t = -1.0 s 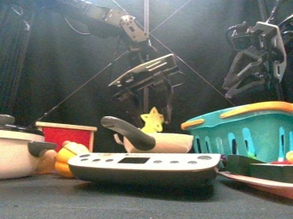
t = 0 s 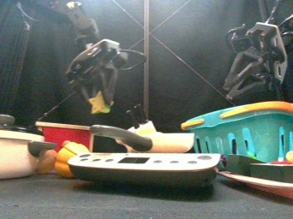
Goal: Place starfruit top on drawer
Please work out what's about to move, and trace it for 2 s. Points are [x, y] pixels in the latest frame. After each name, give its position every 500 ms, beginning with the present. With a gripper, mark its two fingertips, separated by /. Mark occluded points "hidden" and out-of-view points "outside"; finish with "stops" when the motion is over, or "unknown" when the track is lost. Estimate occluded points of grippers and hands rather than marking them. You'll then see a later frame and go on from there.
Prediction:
yellow toy starfruit top: [99, 104] [84, 106] [69, 108] [63, 112] [63, 119]
robot's left gripper: [99, 108]/[116, 98] [78, 124]/[94, 116] [64, 102]/[82, 94] [59, 119]/[77, 112] [59, 123]/[79, 116]
robot's right gripper: [227, 79]/[233, 95] [225, 84]/[232, 98] [224, 89]/[231, 102] [225, 93]/[232, 106] [226, 95]/[233, 108]

